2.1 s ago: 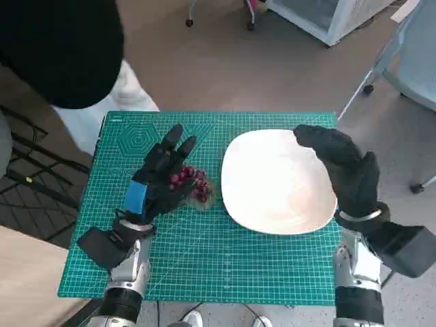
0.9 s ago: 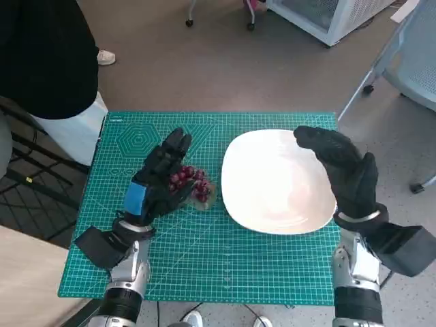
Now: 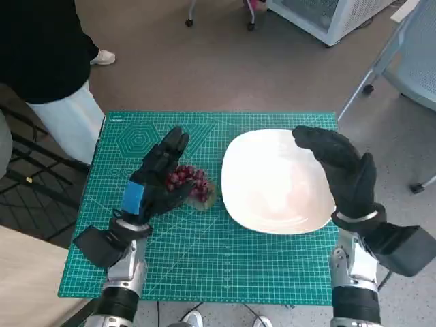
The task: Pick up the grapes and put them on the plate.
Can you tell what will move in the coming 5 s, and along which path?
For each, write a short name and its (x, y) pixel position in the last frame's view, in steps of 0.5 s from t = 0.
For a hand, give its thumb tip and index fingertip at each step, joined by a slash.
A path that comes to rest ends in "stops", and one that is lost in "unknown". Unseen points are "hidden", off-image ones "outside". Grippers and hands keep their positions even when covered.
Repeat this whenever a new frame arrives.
left black-gloved robot hand: (191, 183)/(186, 135) (176, 192)/(180, 125) (177, 194)/(187, 134) (178, 195)/(194, 142) (180, 195)/(196, 149) (181, 195)/(195, 154) (183, 195)/(196, 156) (184, 194)/(197, 158) (185, 191)/(198, 162) (186, 189)/(197, 165) (186, 189)/(195, 167)

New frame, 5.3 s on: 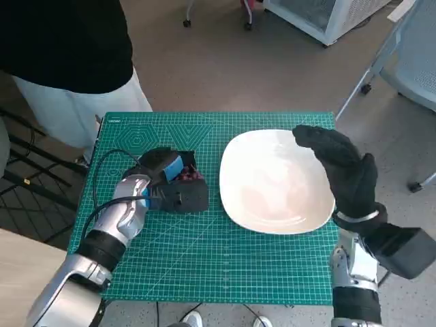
bunch of red grapes: (180, 179) (179, 178) (179, 175) (181, 158) (185, 157) (218, 159) (250, 160) (283, 162) (294, 166) (295, 195) (293, 194)
left black-gloved robot hand: (186, 189)/(194, 168) (186, 187)/(194, 168) (187, 184)/(196, 162) (190, 171)/(202, 138) (191, 174)/(206, 138) (225, 175)/(242, 138) (260, 176)/(278, 138) (294, 176)/(315, 138) (305, 178)/(320, 146) (303, 183)/(318, 144) (286, 169)/(309, 121)
right black-gloved robot hand: (369, 156)/(295, 130) (369, 155)/(295, 129) (369, 155)/(295, 129) (369, 151)/(296, 126) (369, 151)/(296, 125) (382, 158)/(306, 128) (395, 165)/(317, 130) (408, 172)/(327, 132) (409, 175)/(328, 134) (406, 174)/(326, 135) (405, 173)/(326, 135)
person's hand: outside outside (89, 53)/(102, 76) (136, 76)/(147, 87) (141, 76)/(150, 87) (139, 78)/(148, 89) (138, 80)/(146, 92) (136, 82)/(144, 94) (138, 83)/(146, 95) (139, 84)/(147, 95) (136, 85)/(144, 96)

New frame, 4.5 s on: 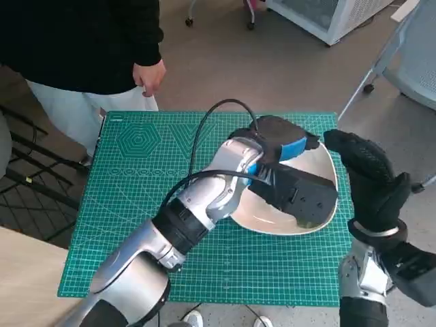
left black-gloved robot hand: (303, 183)/(318, 144) (286, 169)/(309, 121) (270, 154)/(300, 99) (235, 139)/(238, 76) (183, 149)/(172, 85) (168, 157)/(163, 101) (171, 164)/(170, 110) (170, 166)/(168, 112) (175, 169)/(173, 114) stops
right black-gloved robot hand: (406, 174)/(326, 135) (405, 173)/(326, 135) (405, 172)/(325, 134) (399, 168)/(321, 130) (401, 163)/(322, 126) (393, 160)/(314, 125) (392, 159)/(313, 125) (392, 158)/(313, 124) (390, 158)/(311, 124) stops
person's hand: (139, 84)/(147, 95) (136, 85)/(144, 96) (132, 87)/(142, 97) (125, 84)/(136, 95) (93, 72)/(84, 84) outside outside outside outside outside outside

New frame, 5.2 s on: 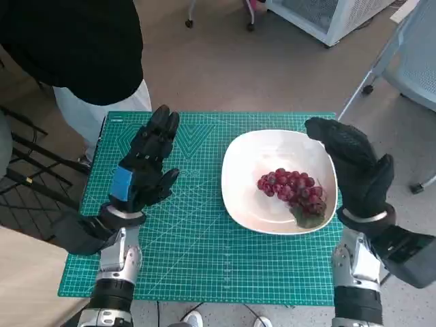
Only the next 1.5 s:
left black-gloved robot hand: (177, 171)/(176, 114) (176, 174)/(175, 117) (176, 177)/(174, 119) (175, 180)/(173, 121)

